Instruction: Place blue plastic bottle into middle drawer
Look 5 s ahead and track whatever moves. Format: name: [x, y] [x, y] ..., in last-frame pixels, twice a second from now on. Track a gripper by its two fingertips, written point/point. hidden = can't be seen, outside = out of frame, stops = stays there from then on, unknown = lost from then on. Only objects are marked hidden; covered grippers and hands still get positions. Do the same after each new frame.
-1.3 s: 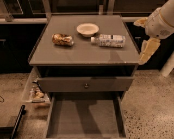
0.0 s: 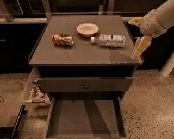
robot gripper with yellow fingers: [128, 22]/[132, 58] [125, 23]/[129, 56] [121, 25]/[125, 54] [118, 27]/[120, 52] [116, 27]/[117, 51] [114, 27]/[115, 50] [113, 27]/[112, 50] [112, 27]/[111, 50] [112, 29]/[111, 50] [110, 33]/[109, 49] [109, 35]/[108, 47]

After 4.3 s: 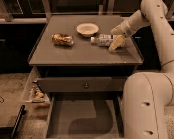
clear plastic bottle with white cap: [108, 41] [108, 40] [108, 40] [115, 37] [124, 33] [130, 36] [130, 54] [121, 72] [116, 80] [113, 84] [110, 90]
robot gripper with yellow fingers: [111, 32]/[110, 50] [109, 35]/[108, 47] [109, 36]/[108, 45] [116, 32]/[114, 43] [126, 27]/[124, 41] [134, 29]/[132, 46] [134, 46]/[132, 65] [124, 64]/[123, 82] [119, 72]/[119, 89] [116, 76]/[116, 92] [113, 84]/[112, 99]

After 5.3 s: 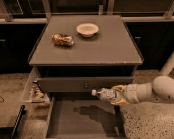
clear plastic bottle with white cap: [108, 95] [102, 100] [97, 104] [94, 107] [95, 108] [95, 109] [95, 109] [96, 110] stops
robot gripper with yellow fingers: [111, 89]/[110, 103] [105, 93]/[104, 107] [100, 98]/[99, 111] [97, 101]/[96, 113] [97, 103]/[96, 114] [97, 103]/[96, 115] [97, 103]/[96, 115] [98, 101]/[97, 118] [98, 99]/[98, 122] [101, 98]/[101, 124] [105, 97]/[105, 126]

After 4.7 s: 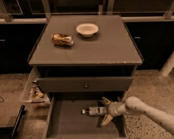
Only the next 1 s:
robot gripper with yellow fingers: [102, 97]/[101, 125] [107, 96]/[107, 127] [111, 95]/[113, 128]

